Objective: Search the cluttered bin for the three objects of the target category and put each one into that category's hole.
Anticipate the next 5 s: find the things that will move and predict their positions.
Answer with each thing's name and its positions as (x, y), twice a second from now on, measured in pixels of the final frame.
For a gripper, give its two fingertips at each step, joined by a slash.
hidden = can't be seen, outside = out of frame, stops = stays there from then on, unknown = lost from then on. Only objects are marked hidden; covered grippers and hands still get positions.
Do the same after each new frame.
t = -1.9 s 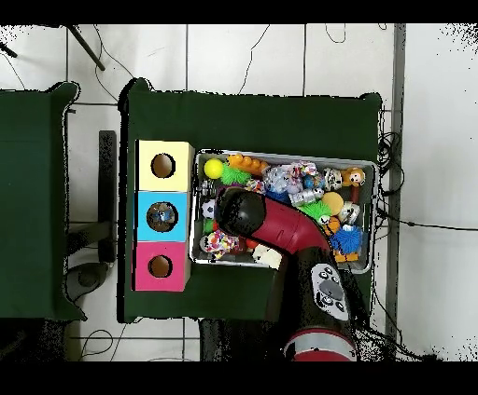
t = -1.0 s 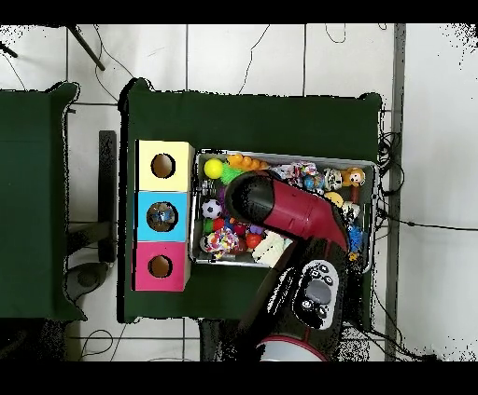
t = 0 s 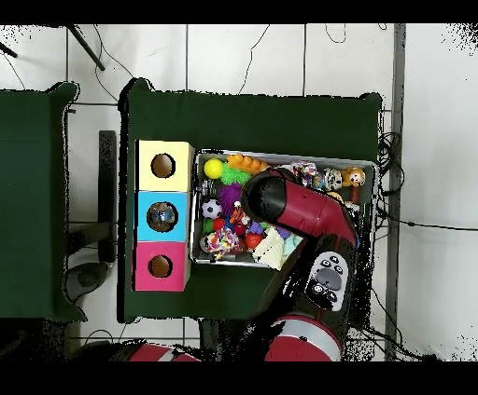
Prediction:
gripper: (289, 174)/(304, 178) (286, 174)/(301, 177) (282, 174)/(296, 177) (274, 176)/(288, 179) (266, 180)/(280, 183) (259, 182)/(273, 184) (263, 180)/(276, 183) (272, 179)/(285, 181) (286, 178)/(300, 180) (287, 175)/(301, 178) (288, 171)/(302, 175)

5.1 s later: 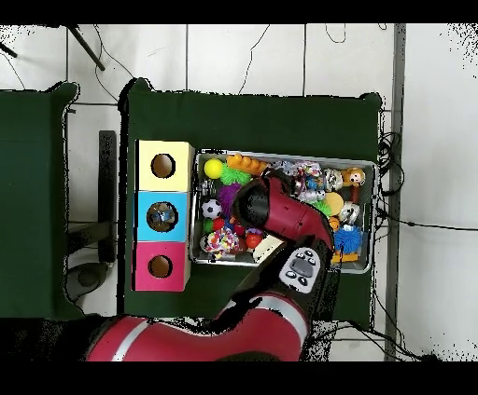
gripper: (288, 172)/(302, 175) (292, 170)/(306, 175) (278, 169)/(292, 174) stops

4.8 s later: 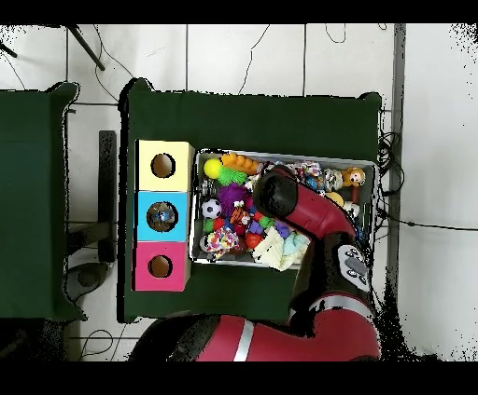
gripper: (279, 167)/(292, 173) (279, 167)/(292, 173) (280, 167)/(290, 172) (282, 167)/(282, 167) (282, 167)/(283, 168) (281, 167)/(284, 168) (280, 167)/(282, 167) (279, 167)/(282, 167) (274, 166)/(278, 167) (261, 170)/(267, 172) (261, 171)/(269, 173)

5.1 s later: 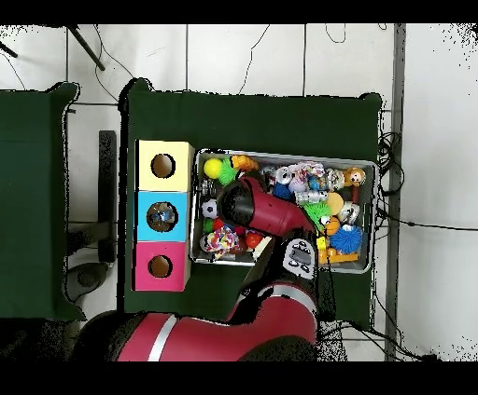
gripper: (261, 171)/(269, 173) (261, 171)/(272, 174) (260, 167)/(274, 171) (260, 167)/(274, 172) (262, 170)/(275, 175) (262, 170)/(275, 175) (252, 167)/(266, 171) (246, 162)/(260, 166) (258, 161)/(272, 165) (270, 160)/(284, 166) (272, 165)/(286, 171)

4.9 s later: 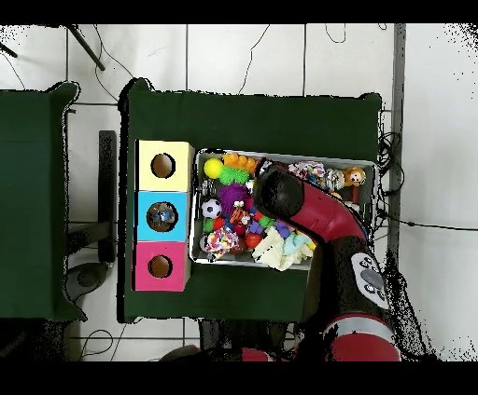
gripper: (272, 164)/(286, 170) (269, 167)/(282, 173) (266, 168)/(279, 174) (266, 168)/(279, 174) (268, 166)/(280, 171) (268, 167)/(281, 172) (269, 165)/(281, 171) (275, 167)/(275, 167) (274, 166)/(275, 166) (274, 162)/(275, 163) (271, 157)/(272, 158)

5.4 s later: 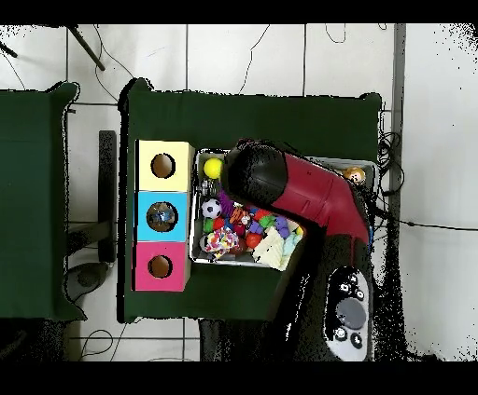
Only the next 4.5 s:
gripper: (269, 150)/(270, 150) (234, 150)/(235, 151) (186, 156)/(187, 157) (185, 163)/(186, 164) (193, 169)/(194, 170) (194, 171)/(195, 171) (197, 180)/(198, 181) (202, 197)/(203, 197) (200, 200)/(201, 200) (184, 202)/(184, 202)

